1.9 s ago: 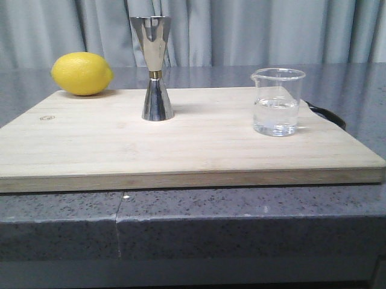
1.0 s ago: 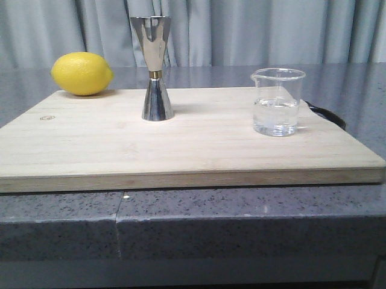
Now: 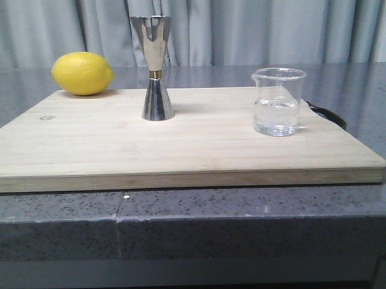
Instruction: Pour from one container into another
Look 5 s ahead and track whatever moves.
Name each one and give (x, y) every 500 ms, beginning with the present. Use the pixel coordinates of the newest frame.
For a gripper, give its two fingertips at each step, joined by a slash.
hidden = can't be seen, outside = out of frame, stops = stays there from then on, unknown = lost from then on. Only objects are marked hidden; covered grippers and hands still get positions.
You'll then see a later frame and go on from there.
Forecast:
robot's left gripper: outside outside outside outside outside outside outside/(0, 56) (87, 61)/(102, 51) (159, 66)/(171, 67) (169, 62)/(178, 62) (175, 55)/(180, 54)

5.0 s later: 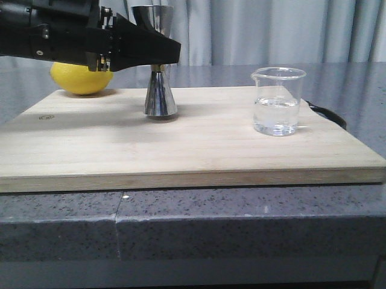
steel double-cone jigger: (157, 61) (158, 55) (158, 52) stops
small clear glass beaker: (277, 102) (277, 102) (277, 102) (277, 102) (277, 102) (277, 102) (277, 102) (277, 102) (273, 91) (257, 34) hidden
robot's left gripper: (175, 55)/(180, 54) (177, 46)/(182, 46) stops
robot's right gripper: outside (379, 19)/outside (373, 32)/outside outside (326, 28)/(379, 24) (283, 59)/(334, 45) (254, 106)/(300, 89) (240, 116)/(279, 104) (245, 117)/(273, 109) (229, 37)/(257, 32) outside

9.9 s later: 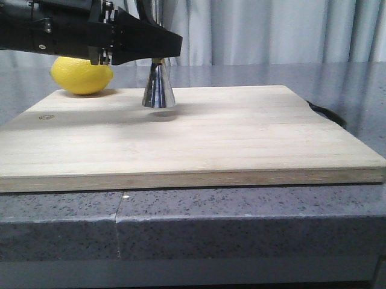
steel double-cone jigger: (157, 51) (157, 51) (157, 51) (157, 51) (157, 51) (157, 51) (157, 51) (157, 53) (158, 58) (158, 64) (157, 68)
small clear glass beaker: hidden (303, 2) (297, 22) (282, 59) (275, 78) (274, 83) (274, 86) stops
robot's left gripper: (178, 47)/(182, 47) (178, 47)/(182, 47) (178, 47)/(182, 47) (178, 47)/(182, 47) (178, 47)/(182, 47) (178, 47)/(182, 47) (178, 47)/(182, 47) (178, 47)/(182, 47) (178, 53)/(182, 55) (179, 61)/(182, 62) (178, 59)/(184, 61)
robot's right gripper: outside outside (277, 34)/(307, 30) (249, 68)/(276, 64) (243, 97)/(269, 91) (245, 80)/(284, 73) outside outside outside outside outside

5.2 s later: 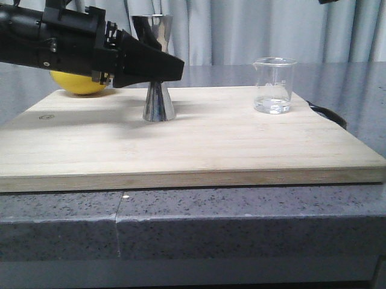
robot's left gripper: (174, 68)/(183, 71) (114, 67)/(125, 74) outside outside stops

